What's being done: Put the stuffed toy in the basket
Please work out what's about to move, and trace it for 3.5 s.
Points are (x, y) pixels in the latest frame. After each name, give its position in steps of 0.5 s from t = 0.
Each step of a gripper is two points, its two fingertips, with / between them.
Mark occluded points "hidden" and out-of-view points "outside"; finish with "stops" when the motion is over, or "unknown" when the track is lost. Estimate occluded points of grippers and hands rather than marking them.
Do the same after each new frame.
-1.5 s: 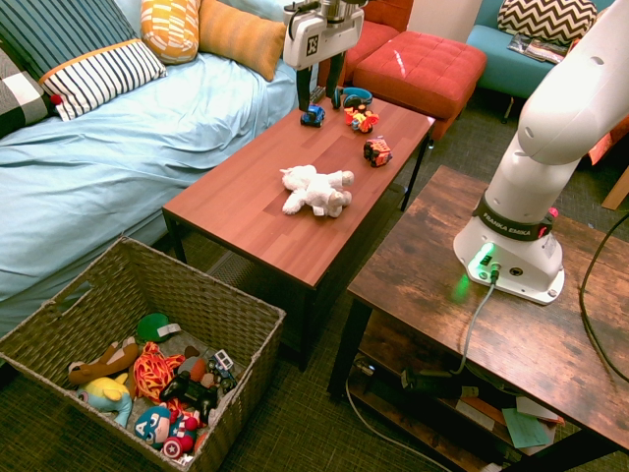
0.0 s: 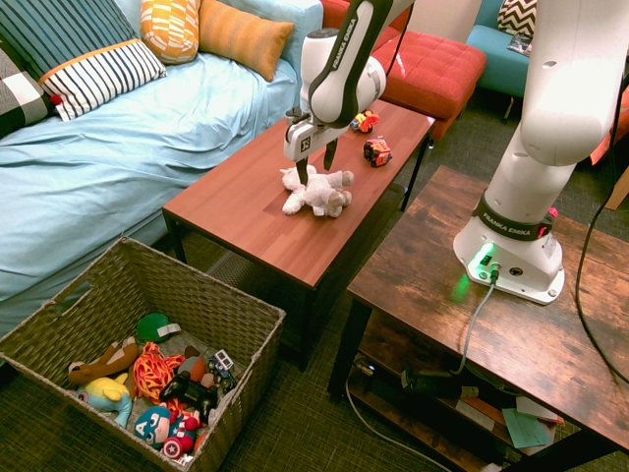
white stuffed animal: (317, 190) (318, 190) (319, 191) (312, 190) (261, 179) (199, 227) (192, 254) (184, 280)
gripper: (324, 169)/(304, 182) (324, 179)/(304, 192) (323, 185)/(308, 195) (312, 187)/(306, 192) (259, 170)/(256, 173) (194, 230)/(191, 234) (176, 268)/(173, 272) (184, 281)/(181, 285)

